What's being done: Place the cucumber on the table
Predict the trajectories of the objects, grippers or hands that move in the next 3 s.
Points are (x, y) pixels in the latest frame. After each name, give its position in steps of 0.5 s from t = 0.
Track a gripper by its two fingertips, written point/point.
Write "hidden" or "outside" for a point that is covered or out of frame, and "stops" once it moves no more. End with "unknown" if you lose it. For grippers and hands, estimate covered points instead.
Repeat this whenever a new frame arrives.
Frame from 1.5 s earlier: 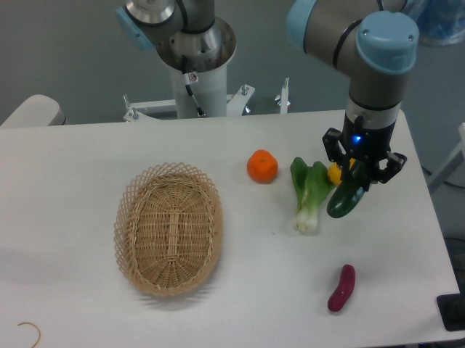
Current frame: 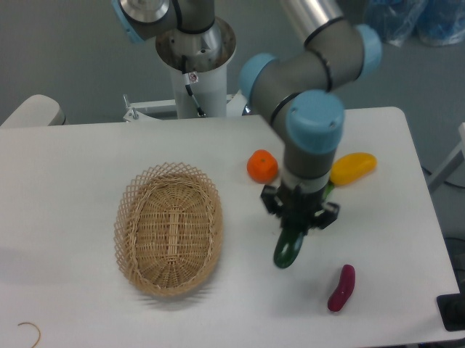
dark green cucumber: (295, 230) (277, 250) (259, 269) (241, 289) stops
gripper: (304, 230)/(285, 225) (255, 272)/(236, 268) (246, 292)/(230, 285) (251, 291)/(235, 284) (262, 295)/(233, 280) (292, 311)/(251, 294) (367, 257)/(320, 241)

